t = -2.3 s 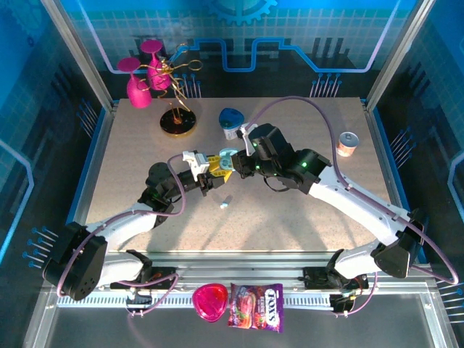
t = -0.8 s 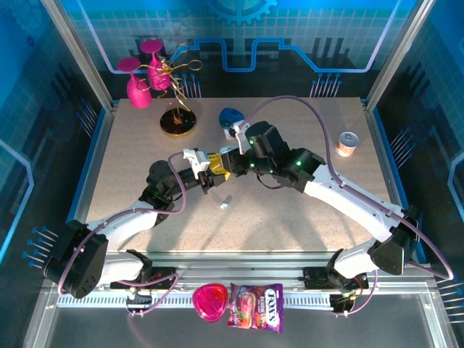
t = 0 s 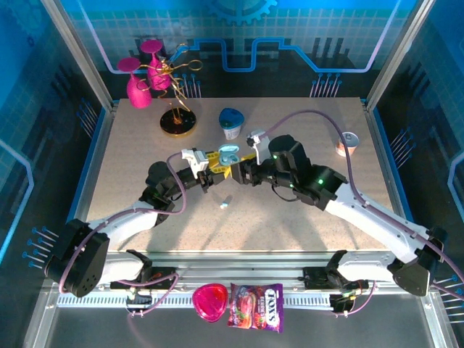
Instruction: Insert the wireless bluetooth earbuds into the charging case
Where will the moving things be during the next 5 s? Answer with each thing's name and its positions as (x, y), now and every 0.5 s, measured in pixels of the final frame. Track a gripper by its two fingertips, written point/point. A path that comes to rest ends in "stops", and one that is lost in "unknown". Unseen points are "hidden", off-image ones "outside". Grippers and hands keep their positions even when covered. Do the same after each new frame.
light blue charging case: (228, 156) (221, 153) (213, 151) (210, 150) (210, 150) (210, 150) (206, 148) stops
light blue earbud: (233, 159) (226, 156) (219, 154) (216, 153) (216, 153) (215, 153) (212, 151) stops
robot's left gripper: (225, 157)/(229, 165) (211, 151)/(216, 159) (208, 152)/(213, 159) (207, 152)/(213, 159) (207, 152)/(213, 160) (207, 152)/(213, 160) (203, 150)/(209, 157) stops
robot's right gripper: (232, 166)/(242, 161) (235, 182)/(247, 176) (222, 196)/(233, 194) (214, 210)/(225, 210) (215, 205)/(226, 204) (216, 201)/(228, 199) (216, 198)/(226, 194) (213, 205)/(222, 201) (217, 210)/(226, 206) stops

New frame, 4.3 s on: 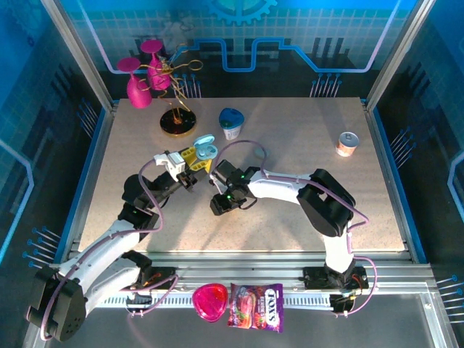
light blue charging case: (206, 149) (206, 149) (206, 149) (206, 149) (207, 149) (209, 149) (216, 150) (221, 150) stops
light blue earbud: (212, 151) (212, 151) (212, 151) (212, 151) (213, 151) (214, 151) (221, 152) (226, 153) (225, 152) hidden hidden
robot's left gripper: (203, 150)/(209, 158) (203, 150)/(209, 158) (203, 150)/(209, 158) (203, 150)/(209, 158) (203, 150)/(209, 158) (205, 151)/(211, 158) (216, 153)/(221, 160) stops
robot's right gripper: (216, 211)/(225, 206) (215, 212)/(224, 207) (215, 212)/(221, 209) (216, 213)/(220, 210) (221, 213)/(224, 212) (237, 194)/(241, 193) (245, 159)/(249, 157) (230, 151)/(234, 148) (225, 151)/(229, 149) stops

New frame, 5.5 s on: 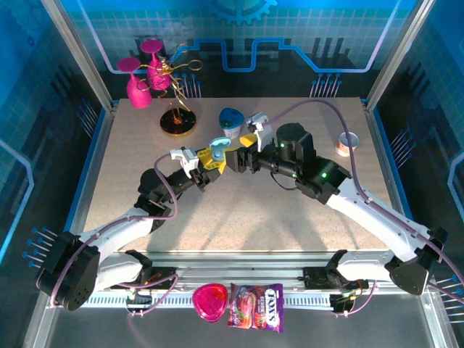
light blue charging case: (221, 150) (226, 160) (225, 159) (224, 158) (224, 156) (239, 156) (258, 173) (268, 181) stops
robot's left gripper: (219, 152)/(224, 160) (223, 160)/(227, 168) (222, 158)/(226, 166) (221, 156)/(226, 165) (223, 154)/(227, 163) (219, 151)/(232, 177) (224, 175)/(237, 197) (231, 184)/(243, 205) (215, 164)/(232, 182) (164, 157)/(189, 162) (152, 165)/(176, 166)
robot's right gripper: (225, 151)/(241, 141) (230, 141)/(247, 135) (232, 153)/(247, 146) (234, 155)/(242, 157) (224, 155)/(226, 158) (239, 153)/(241, 156) (262, 168)/(265, 171) (265, 179)/(271, 181) (279, 159)/(301, 163) (300, 170)/(325, 167) (303, 164)/(327, 162)

